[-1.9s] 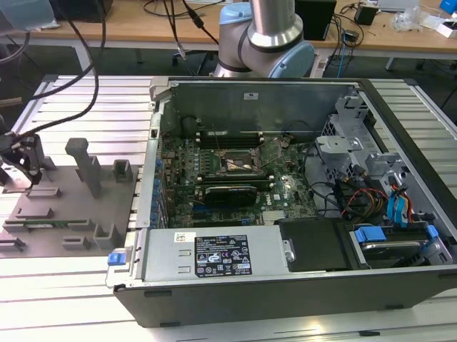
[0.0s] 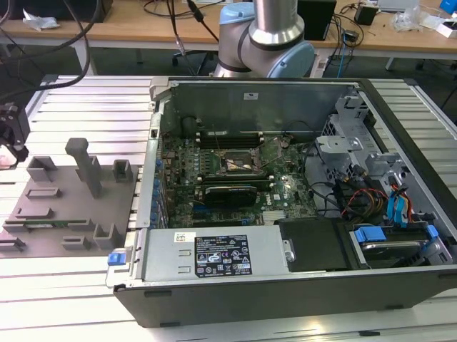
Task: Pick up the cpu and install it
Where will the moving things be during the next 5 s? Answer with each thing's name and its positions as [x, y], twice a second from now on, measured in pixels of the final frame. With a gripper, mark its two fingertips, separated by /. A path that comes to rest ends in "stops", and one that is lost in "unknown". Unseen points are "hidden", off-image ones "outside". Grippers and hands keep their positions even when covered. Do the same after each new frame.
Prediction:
silver square CPU: [3, 157] [1, 153] [0, 148] [0, 144] hidden hidden hidden hidden hidden hidden hidden
gripper: [29, 162]/[0, 163] [26, 157]/outside [23, 153]/outside [19, 148]/outside [12, 137]/outside [7, 129]/outside [3, 122]/outside outside outside outside outside

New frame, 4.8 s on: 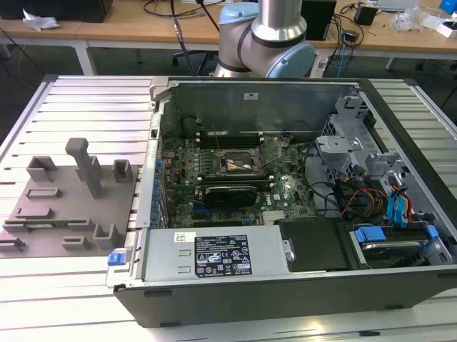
silver square CPU: hidden hidden hidden hidden hidden [59, 87] [76, 88] [96, 90] [117, 92] [137, 94] [151, 97]
gripper: outside [7, 92]/outside [24, 92]/outside [43, 92]/[8, 93] [63, 92]/[28, 93] [82, 94]/[48, 95] [109, 97]/[76, 98] [127, 99]/[94, 100] [141, 99]/[108, 100] [157, 100]/[125, 101] [181, 101]/[149, 102]

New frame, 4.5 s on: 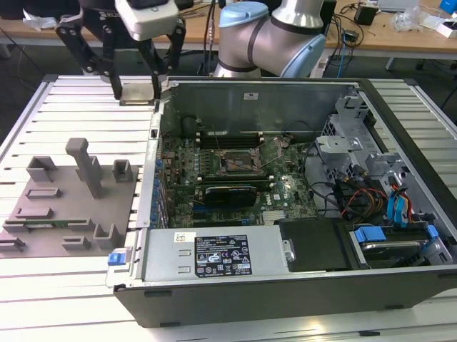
silver square CPU: [137, 94] [151, 97] [165, 101] [179, 104] [193, 107] [202, 114] [209, 122] [219, 126] [229, 130] [239, 134] [247, 137]
gripper: [157, 100]/[125, 101] [181, 101]/[149, 102] [185, 101]/[153, 102] [192, 104]/[161, 105] [209, 111]/[180, 112] [216, 117]/[187, 118] [222, 123]/[193, 124] [231, 129]/[204, 130] [248, 134]/[221, 135] [255, 138]/[229, 139] [262, 139]/[237, 140]

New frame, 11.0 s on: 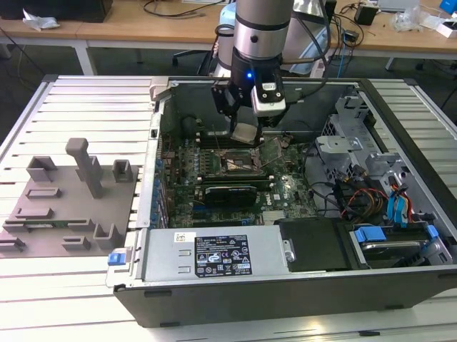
gripper: [256, 138]/[235, 132] [256, 138]/[235, 132] [256, 139]/[236, 131] [256, 140]/[237, 131] [256, 141]/[238, 131] [256, 142]/[239, 131] [255, 143]/[240, 130] [255, 143]/[241, 130] [254, 144]/[242, 130] stops

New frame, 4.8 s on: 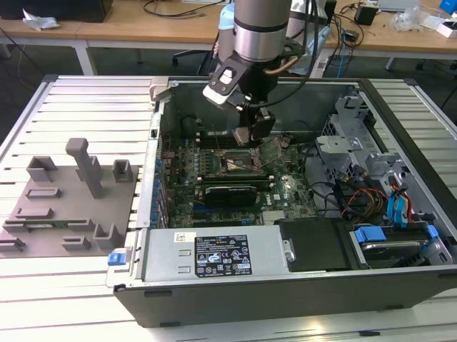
silver square CPU: [246, 135] [246, 135] [246, 135] [246, 135] [246, 136] [246, 136] [244, 137] [243, 138] [243, 138] [240, 141] [239, 143]
gripper: [252, 146]/[245, 130] [251, 146]/[246, 131] [250, 147]/[247, 131] [250, 147]/[247, 131] [250, 147]/[246, 131] [250, 147]/[246, 131] [249, 148]/[245, 132] [248, 149]/[245, 134] [248, 150]/[244, 134] [246, 151]/[243, 136] [243, 159]/[240, 143]

